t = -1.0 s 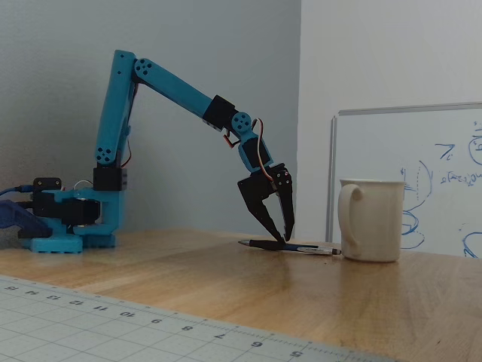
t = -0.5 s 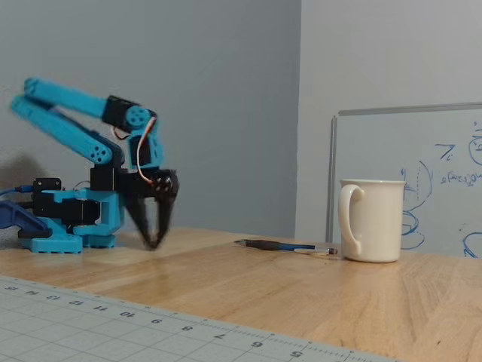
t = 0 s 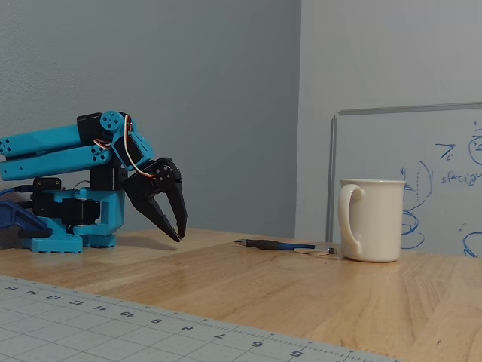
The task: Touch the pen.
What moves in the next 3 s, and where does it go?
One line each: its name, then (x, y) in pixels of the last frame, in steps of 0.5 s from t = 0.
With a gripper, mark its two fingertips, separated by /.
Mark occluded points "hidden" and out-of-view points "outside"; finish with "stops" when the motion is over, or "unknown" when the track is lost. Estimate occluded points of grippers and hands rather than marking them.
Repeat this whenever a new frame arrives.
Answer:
black robot gripper: (178, 241)/(182, 237) (178, 241)/(182, 237) (182, 234)/(185, 229) (205, 206)/(209, 202) (253, 220)/(257, 217) (264, 239)/(268, 235) (264, 239)/(268, 235)

